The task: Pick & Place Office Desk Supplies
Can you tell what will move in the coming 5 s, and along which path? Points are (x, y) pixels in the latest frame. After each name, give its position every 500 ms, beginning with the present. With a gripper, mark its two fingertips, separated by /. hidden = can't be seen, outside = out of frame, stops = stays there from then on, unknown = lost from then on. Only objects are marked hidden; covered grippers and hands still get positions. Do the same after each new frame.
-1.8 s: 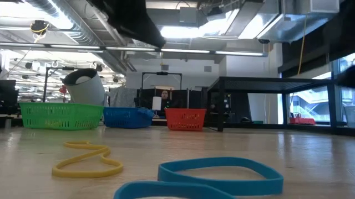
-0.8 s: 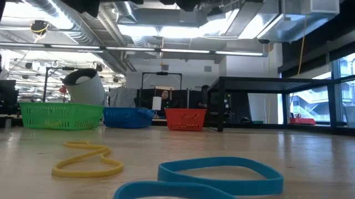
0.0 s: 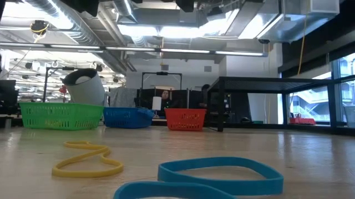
green hair tie: hidden hidden hidden (96, 80) (85, 99) hidden hidden hidden hidden hidden hidden
robot's left gripper: outside outside (176, 54)/(176, 54) (86, 91)/(86, 92) (72, 105)/(73, 107) (69, 101)/(72, 105) (91, 79)/(95, 81) (107, 61)/(111, 62) (115, 48)/(119, 49) stops
robot's right gripper: outside outside outside/(225, 10) (235, 5)/(229, 22) (234, 7)/(228, 22) (234, 7)/(228, 23) outside outside outside outside outside

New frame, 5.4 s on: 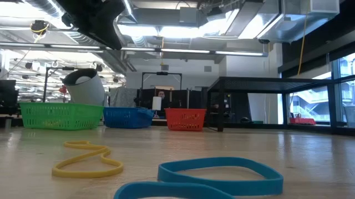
blue coiled hair tie: hidden hidden (303, 62) (229, 44) (206, 31) (207, 31) (206, 32) (202, 36) (184, 42) (114, 61) (68, 77)
robot's left gripper: (117, 48)/(120, 49) (118, 46)/(122, 47) (138, 42)/(144, 41) (185, 39)/(188, 37) (196, 20)/(205, 17) (204, 26)/(212, 19) (205, 27)/(206, 26) (204, 29)/(205, 28) (184, 49)/(185, 49) (111, 58)/(112, 58) (63, 79)/(64, 80)
robot's right gripper: outside outside (298, 53)/(297, 53) (226, 37)/(226, 37) (206, 23)/(207, 24) (205, 21)/(205, 22) (203, 20)/(204, 21) (203, 19)/(204, 22) (207, 13)/(209, 20) (210, 9)/(211, 17) (210, 9)/(211, 17)

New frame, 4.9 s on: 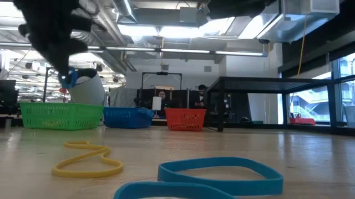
teal rubber band: hidden hidden hidden hidden hidden hidden hidden hidden hidden (278, 67) (223, 55)
robot's left gripper: (66, 73)/(67, 74) (60, 96)/(61, 96) (60, 98)/(64, 100) (59, 96)/(66, 100) (98, 65)/(104, 66) (109, 58)/(114, 59) (109, 57)/(114, 58) (110, 57)/(115, 58) (110, 57)/(115, 58) (115, 55)/(120, 56) (139, 51)/(144, 51)
robot's right gripper: (210, 9)/(211, 17) (207, 13)/(208, 21) (207, 13)/(208, 22) (267, 14)/(250, 41) outside outside outside outside outside (274, 66)/(274, 66) (224, 51)/(224, 51)

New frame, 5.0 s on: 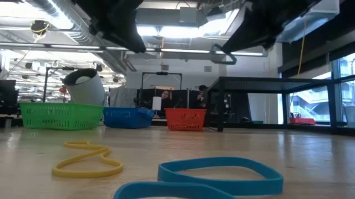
teal rubber band: (223, 55) (201, 56) (187, 68) (183, 83) (184, 91) hidden hidden hidden hidden hidden hidden
robot's left gripper: (139, 51)/(144, 51) (144, 53)/(148, 52) (143, 56)/(148, 55) (141, 61)/(144, 59) (138, 64)/(139, 61) (137, 64)/(139, 61) (137, 64)/(139, 61) (153, 53)/(157, 47) (181, 18)/(187, 6) (184, 13)/outside (175, 41)/(172, 31)
robot's right gripper: (224, 51)/(224, 51) (203, 52)/(203, 52) (192, 67)/(192, 67) (187, 83)/(187, 83) (190, 87)/(190, 87) (189, 88)/(191, 87) (189, 76)/(194, 75) (215, 61)/(219, 67) (235, 56)/(232, 63) stops

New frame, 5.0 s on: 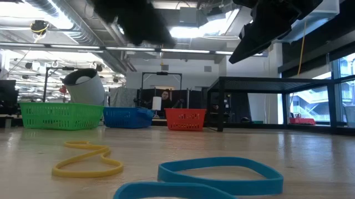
yellow rubber band: (88, 160) (75, 159) (55, 156) hidden hidden hidden (180, 91) (185, 104) (182, 111) stops
robot's left gripper: (175, 41)/(172, 31) (109, 150)/(90, 156) (90, 158)/(78, 162) (105, 142)/(105, 142) (167, 28)/(167, 28) (176, 21)/(176, 21) (186, 66)/(186, 66) (181, 99)/(181, 99) (179, 99)/(184, 101) (182, 68)/(188, 67) (157, 43)/(157, 33)
robot's right gripper: (236, 56)/(231, 62) (236, 56)/(231, 62) (235, 56)/(231, 61) (235, 56)/(230, 61) (232, 54)/(229, 60) (225, 49)/(223, 54) (225, 49)/(222, 54) (225, 49)/(222, 54) (226, 49)/(222, 54) (228, 47)/(223, 53) (225, 82)/(209, 89)

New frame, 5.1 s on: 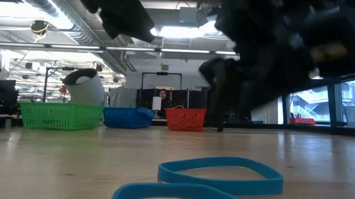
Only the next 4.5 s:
teal rubber band: (221, 176) (219, 176) (217, 176) (211, 176) (218, 170) (240, 146) (218, 141) (196, 90) (180, 24) (175, 40)
robot's left gripper: (153, 41)/(152, 31) (146, 40)/(145, 30) (144, 42)/(143, 34) (141, 41)/(141, 30) (135, 36)/(134, 24) (135, 36)/(134, 24) (135, 36)/(134, 24) (136, 36)/(135, 24) (142, 36)/(144, 27) (144, 35)/(146, 27)
robot's right gripper: (237, 111)/(213, 112) (258, 154)/(210, 153) (256, 153)/(208, 154) (261, 129)/(214, 140) (309, 161)/(237, 146) (299, 196)/(245, 175) (267, 191)/(265, 190) (199, 51)/(198, 51) (181, 2)/(181, 2) (174, 42)/(175, 42)

